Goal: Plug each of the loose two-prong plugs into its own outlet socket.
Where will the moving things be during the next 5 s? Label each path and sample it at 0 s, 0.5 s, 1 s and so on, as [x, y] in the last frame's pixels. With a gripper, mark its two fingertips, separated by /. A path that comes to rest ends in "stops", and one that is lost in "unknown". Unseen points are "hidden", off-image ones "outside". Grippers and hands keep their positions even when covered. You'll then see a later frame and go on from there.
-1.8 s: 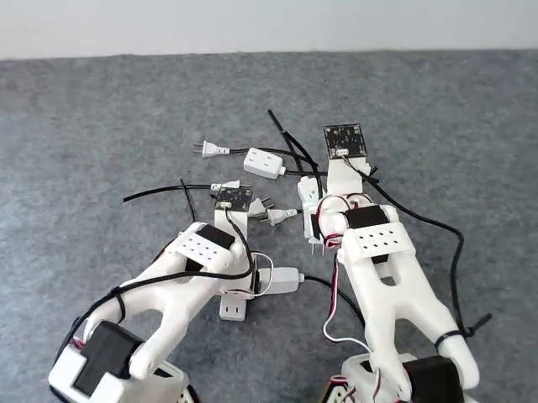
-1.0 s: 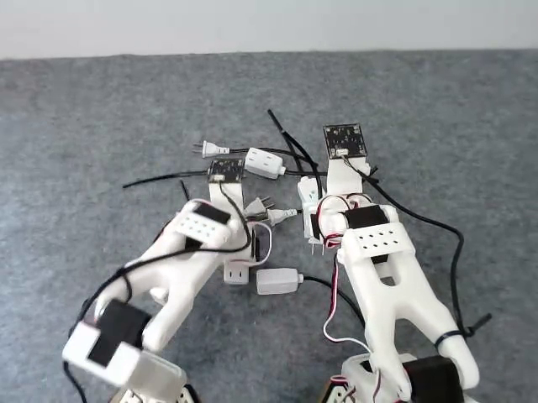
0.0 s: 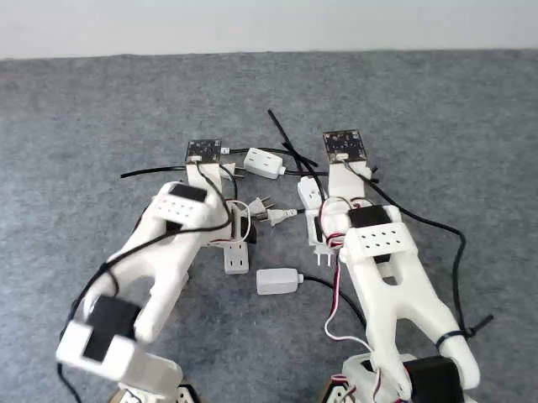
white two-prong plug with black cord: [324, 246] [349, 265] [351, 262] [352, 263] [352, 263] [351, 263] [351, 263] [351, 263] [350, 263] [347, 261] hidden
left gripper: [210, 238]/[256, 238] [204, 236]/[254, 239] [197, 234]/[249, 237] [197, 234]/[249, 237] [197, 234]/[249, 237] [197, 234]/[249, 237] [197, 234]/[249, 237] [197, 234]/[249, 237] [197, 234]/[249, 237] [197, 234]/[249, 237] [199, 238]/[243, 241]
right gripper: [332, 243]/[315, 243] [356, 254]/[340, 257] [357, 251]/[340, 254] [358, 252]/[341, 256] [358, 253]/[341, 257] [357, 254]/[340, 258] [357, 253]/[340, 258] [356, 252]/[340, 256] [356, 252]/[339, 256] [354, 251]/[337, 254] [336, 249]/[319, 254]

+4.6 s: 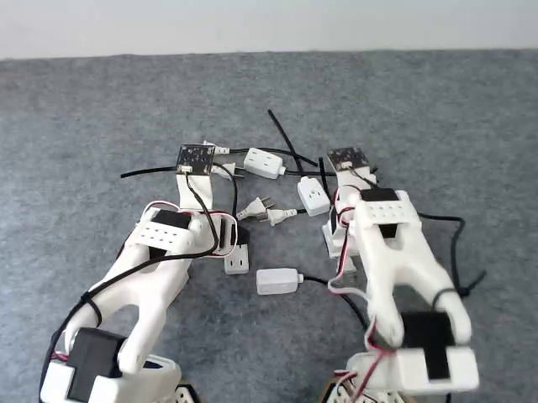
white outlet socket with black cord: [236, 254] [230, 258] [223, 262] [221, 268] [221, 274] stops
left gripper: [197, 234]/[249, 237] [200, 239]/[242, 242] [203, 243]/[235, 247] [205, 250]/[233, 257] [205, 254]/[233, 262] [194, 242]/[223, 243] [170, 242]/[201, 239] [162, 240]/[190, 235] [154, 239]/[180, 231] [149, 237]/[173, 229] [145, 235]/[169, 226]
right gripper: [353, 250]/[336, 254] [331, 249]/[315, 255] [310, 247]/[294, 256] [300, 248]/[284, 256] [299, 247]/[282, 255] [296, 245]/[278, 251] [267, 257]/[250, 264] [255, 261]/[239, 269] [244, 265]/[228, 273] [237, 267]/[222, 276] [235, 266]/[220, 275]

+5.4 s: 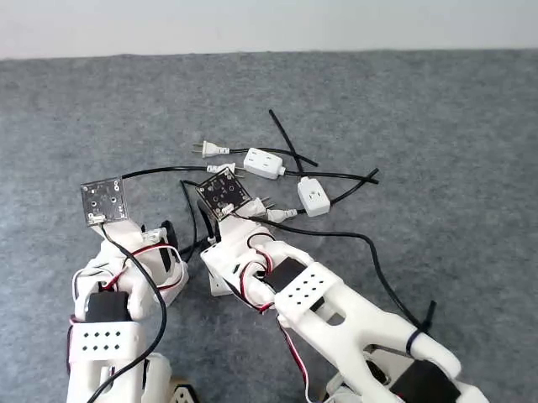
right gripper: [232, 264]/[217, 273] [234, 264]/[219, 273] [235, 264]/[219, 274] [235, 265]/[219, 274] [235, 265]/[219, 275] [235, 264]/[220, 274] [236, 265]/[221, 275] [241, 265]/[215, 256] [239, 264]/[209, 271] [243, 267]/[216, 277] [240, 266]/[216, 281]

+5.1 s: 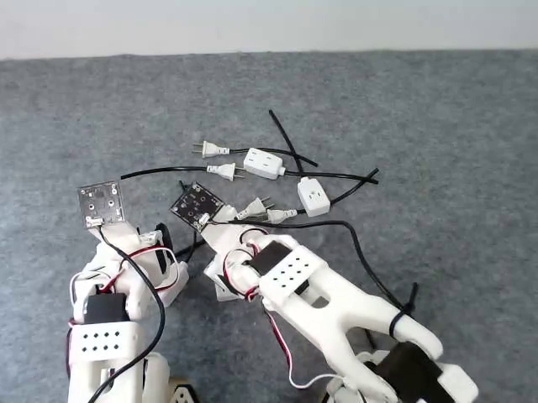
white outlet socket with black cord: [226, 280] [230, 284] [222, 275] [215, 273] hidden hidden hidden hidden hidden hidden hidden
white two-prong plug with black cord: hidden hidden hidden hidden [199, 296] [309, 204] [478, 248] hidden hidden hidden hidden
left gripper: [139, 235]/[162, 227] [133, 235]/[156, 226] [130, 233]/[153, 223] [121, 232]/[143, 222] [108, 228]/[130, 216] [127, 234]/[150, 224] [158, 240]/[183, 240] [185, 262]/[214, 273] [220, 273]/[248, 302] [258, 267]/[278, 304] [277, 262]/[292, 301]
right gripper: [240, 265]/[216, 282] [241, 269]/[220, 288] [233, 264]/[211, 285] [225, 264]/[203, 285] [224, 272]/[204, 291] [346, 207]/[321, 213] outside outside outside outside outside

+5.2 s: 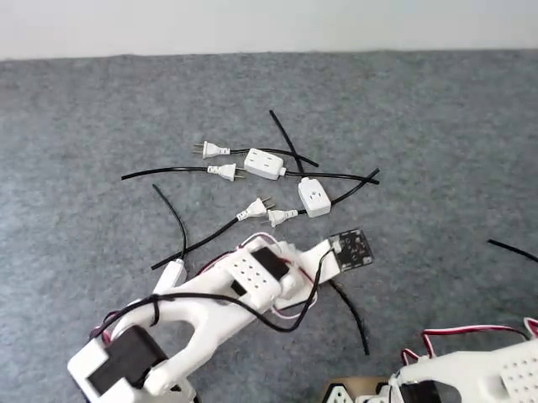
left gripper: [278, 259]/[292, 299] [284, 249]/[289, 291] [284, 246]/[287, 296] [294, 244]/[298, 284] [298, 244]/[296, 273] [291, 251]/[298, 275] [282, 260]/[302, 279] [263, 270]/[288, 282] [237, 270]/[263, 275] [213, 265]/[245, 263] [191, 262]/[233, 252]

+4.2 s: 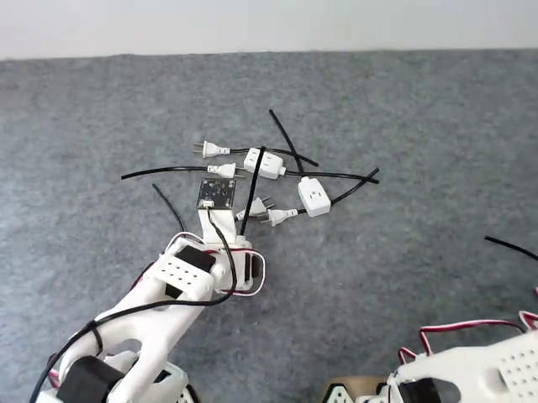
white two-prong plug with black cord: hidden hidden hidden [430, 229] hidden hidden hidden hidden [536, 290] stops
left gripper: [226, 268]/[252, 270] [204, 264]/[240, 259] [182, 260]/[228, 247] [160, 256]/[216, 236] [163, 258]/[217, 242] [166, 261]/[217, 248] [166, 262]/[217, 250] [158, 260]/[207, 243] [150, 256]/[196, 236] stops
right gripper: outside outside outside [459, 249]/[436, 238] outside outside outside [433, 204]/[392, 199] [346, 189]/[314, 203] [313, 183]/[293, 214] [307, 183]/[292, 219]

